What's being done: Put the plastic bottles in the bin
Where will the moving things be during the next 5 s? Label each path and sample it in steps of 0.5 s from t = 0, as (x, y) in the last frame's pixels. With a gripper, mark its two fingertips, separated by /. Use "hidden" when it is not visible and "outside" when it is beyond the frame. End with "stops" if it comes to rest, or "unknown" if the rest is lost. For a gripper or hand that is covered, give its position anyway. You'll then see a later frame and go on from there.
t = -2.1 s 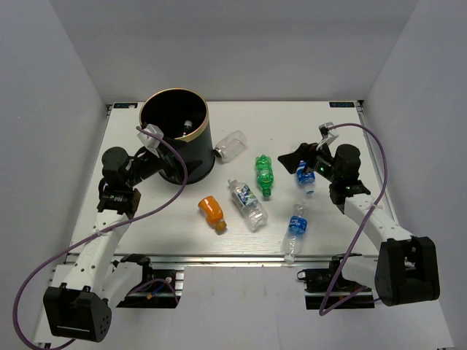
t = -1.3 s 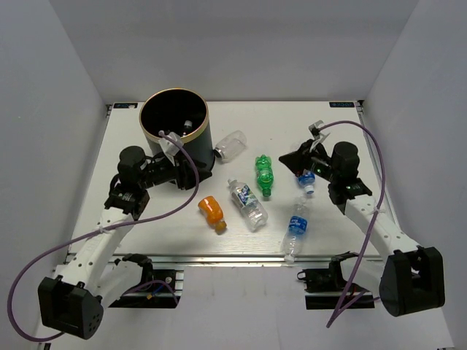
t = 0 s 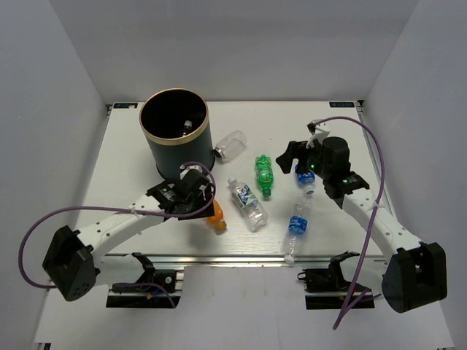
orange bottle: (212, 214) (212, 214) (212, 214) (220, 208) (244, 177) hidden hidden hidden (171, 137) stops
clear bottle with blue and white label: (248, 205) (248, 205) (248, 205) (248, 205) (248, 205) (248, 205) (248, 205) (248, 205) (249, 203) (235, 163) (208, 100)
robot's left gripper: (193, 215)/(213, 213) (203, 217)/(224, 213) (202, 214)/(221, 210) (207, 209)/(225, 208) (234, 164)/(255, 166) (172, 99)/(194, 95) (157, 106)/(180, 104) (165, 120)/(193, 119) (169, 144)/(195, 152) (155, 150)/(182, 160) (141, 154)/(169, 161)
robot's right gripper: (277, 159)/(296, 155) (276, 159)/(295, 155) (275, 159)/(293, 156) (275, 159)/(291, 156) (282, 157)/(282, 157) (274, 162)/(274, 162) (257, 175)/(272, 165) (238, 193)/(252, 181) (235, 202)/(245, 192) (231, 181)/(241, 172) (191, 94)/(203, 82)

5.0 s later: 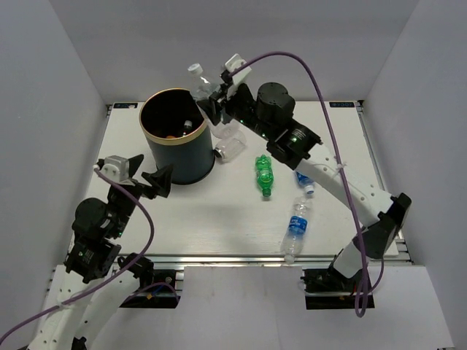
clear bottle with blue and white label: (212, 101) (177, 108) (175, 128) hidden (173, 137) (173, 137) (173, 137) (173, 137) hidden hidden hidden
green bottle: (264, 175) (264, 175) (264, 175) (264, 175) (264, 175) (264, 175) (261, 165) (258, 139) hidden hidden (176, 131)
robot's left gripper: (144, 154)/(172, 162) (131, 155)/(160, 159) (155, 154)/(181, 162) (218, 155)/(232, 160) (253, 167)/(275, 171) (255, 169)/(276, 171) (252, 176)/(268, 178) (246, 124)/(266, 126) (178, 105)/(199, 103) (160, 110)/(181, 108) (161, 114)/(189, 113)
robot's right gripper: (198, 100)/(211, 88) (163, 91)/(172, 80) (178, 94)/(195, 78) (275, 111)/(284, 110) (309, 165)/(334, 173) (318, 171)/(339, 180) (321, 170)/(340, 180) (323, 174)/(327, 175) (316, 174)/(321, 175) (306, 171)/(326, 176) (292, 171)/(317, 173)

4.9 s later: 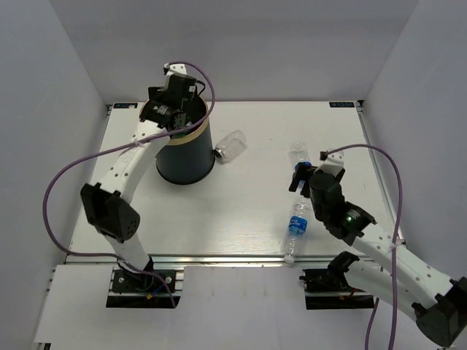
clear bottle with blue label: (303, 168) (303, 168) (303, 168) (303, 169) (278, 126) (227, 97) (187, 87) (189, 116) (190, 120) stops
robot's left gripper: (159, 113)/(186, 111) (167, 143)/(193, 148) (170, 147)/(195, 155) (169, 148)/(194, 157) (160, 149)/(186, 158) (146, 150)/(173, 157) (141, 151)/(169, 157) (164, 149)/(188, 160) (221, 153)/(234, 161) (270, 202)/(288, 217) (289, 202)/(311, 215)
robot's right gripper: (295, 174)/(320, 177) (286, 150)/(310, 149) (291, 165)/(313, 162) (294, 169)/(310, 167) (274, 133)/(290, 131) (210, 94)/(220, 86) (175, 88)/(182, 79) (181, 96)/(192, 82) (301, 100)/(305, 100) (342, 161)/(363, 171) (371, 171)/(385, 184)

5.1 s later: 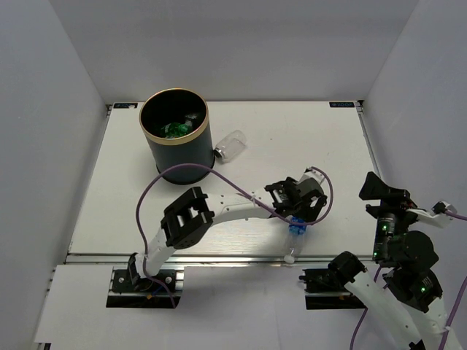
clear bottle with blue label: (296, 229) (291, 227) (282, 199) (208, 119) (180, 93) (179, 96) (194, 109) stops
robot's left gripper: (290, 203)/(312, 215) (288, 211)/(301, 217) (280, 169)/(294, 175) (182, 95)/(201, 91) (166, 69)/(180, 64) (159, 80)/(181, 75) (160, 65)/(189, 61) (155, 133)/(182, 130) (133, 163)/(159, 162) (127, 168)/(154, 166) (128, 169)/(155, 168)
robot's right gripper: (371, 172)/(385, 185) (375, 174)/(387, 186) (365, 174)/(374, 180) (332, 174)/(340, 175) (316, 179)/(323, 177) (307, 183)/(326, 177) (296, 183)/(316, 175) (254, 172)/(266, 150) (241, 146)/(237, 123) (242, 148)/(233, 129) (241, 153)/(231, 136)

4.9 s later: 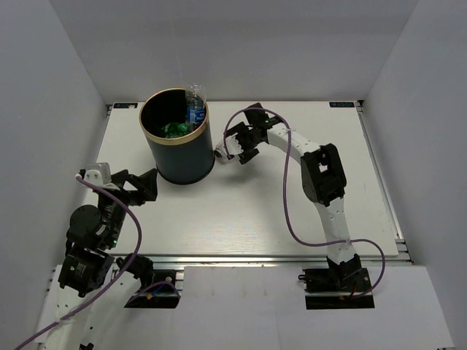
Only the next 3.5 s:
clear jar with silver lid: (231, 146) (229, 148) (228, 147) (231, 140) (227, 105) (183, 95) (173, 102) (161, 119)
robot's left gripper: (128, 169)/(155, 168) (127, 169)/(154, 168) (126, 169)/(152, 167) (125, 170)/(151, 167) (120, 171)/(146, 166) (113, 173)/(140, 167) stops
robot's right gripper: (241, 153)/(231, 136) (235, 153)/(224, 137) (234, 151)/(224, 136) (244, 161)/(238, 143) (223, 116)/(231, 91) (173, 106)/(179, 84) (165, 112)/(173, 94) (167, 114)/(177, 97)

